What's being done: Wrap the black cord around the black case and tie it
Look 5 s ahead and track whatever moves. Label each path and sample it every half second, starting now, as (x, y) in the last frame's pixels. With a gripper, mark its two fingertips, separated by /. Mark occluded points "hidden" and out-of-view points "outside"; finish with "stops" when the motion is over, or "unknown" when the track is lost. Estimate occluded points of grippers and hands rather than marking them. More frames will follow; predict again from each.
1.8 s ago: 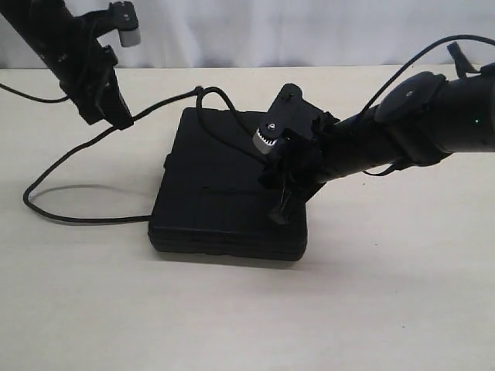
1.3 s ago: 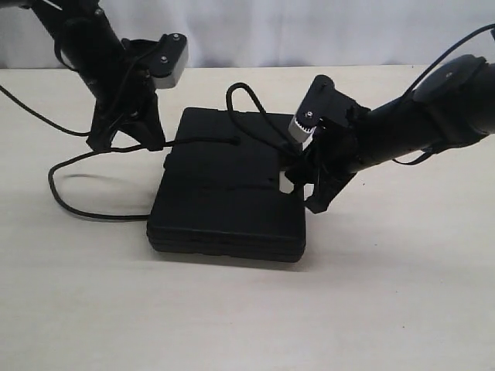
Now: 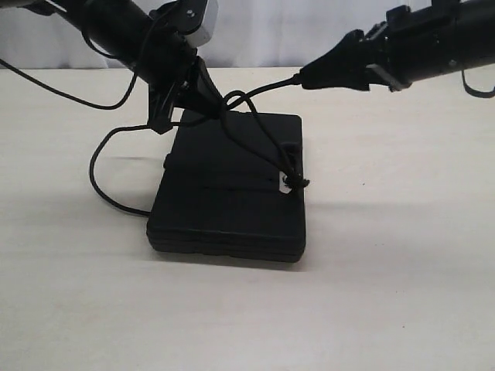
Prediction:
black cord: (197, 147) (197, 147) (197, 147) (200, 146) (205, 145) (205, 143) (207, 141) (195, 135) (177, 127) (165, 130) (159, 149)
black plastic case: (229, 184) (229, 184) (229, 184) (229, 184) (229, 184) (229, 184) (229, 184) (229, 184) (229, 184) (233, 182) (242, 179)
robot's left gripper: (224, 113)/(224, 114) (224, 113)/(224, 115) (225, 113)/(224, 114) (228, 109)/(228, 110) (214, 91)/(213, 121) (240, 66)/(241, 98) (247, 97)/(249, 115) (223, 44)/(224, 45) outside outside outside
robot's right gripper: (299, 78)/(328, 77) (280, 77)/(301, 86) (281, 77)/(291, 83) (282, 79)/(284, 80) (282, 78)/(284, 79) (290, 50)/(291, 52) (290, 48)/(292, 49) (326, 92)/(361, 96) (286, 156)/(320, 154) (284, 179)/(316, 179) (291, 176)/(301, 177)

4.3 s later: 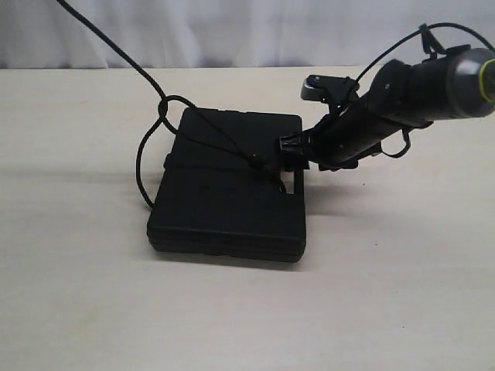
black cord: (167, 122) (161, 141) (156, 160) (156, 168) (157, 174) (159, 178) (160, 180) (161, 182) (147, 170) (134, 173) (125, 181)
black plastic case: (229, 184) (238, 180) (247, 176) (252, 176) (256, 178) (259, 179) (260, 180) (261, 181) (246, 174) (231, 173) (219, 175)
robot's left gripper: outside outside outside outside outside outside/(7, 75) (107, 86)/(111, 124) (158, 165)/(152, 190) (130, 166)/(130, 168) (87, 187)/(87, 188) (75, 187)/(75, 187)
robot's right gripper: (286, 167)/(319, 167) (289, 175)/(300, 177) (298, 174)/(308, 176) (307, 171)/(317, 173) (308, 170)/(318, 173) (308, 171)/(318, 173) (308, 171)/(318, 173) (308, 172)/(318, 174) (304, 175)/(314, 177) (292, 178)/(302, 181) (286, 177)/(296, 180)

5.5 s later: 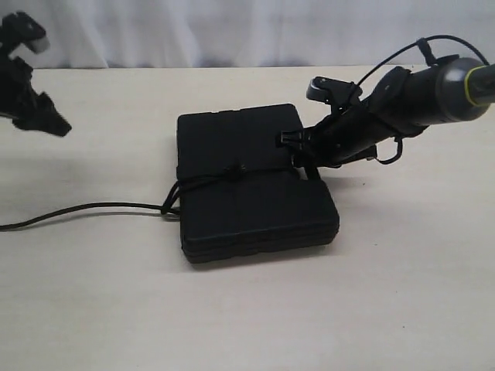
black cord: (159, 202) (142, 179) stops
black plastic case: (252, 184) (226, 168) stops
robot's left gripper: (47, 113)/(66, 133) (56, 66)/(56, 66) (31, 117)/(31, 118) outside outside outside outside outside outside outside outside
robot's right gripper: (295, 161)/(304, 163) (274, 149)/(295, 156) (370, 156)/(374, 155) (448, 133)/(453, 132) outside outside outside outside stops

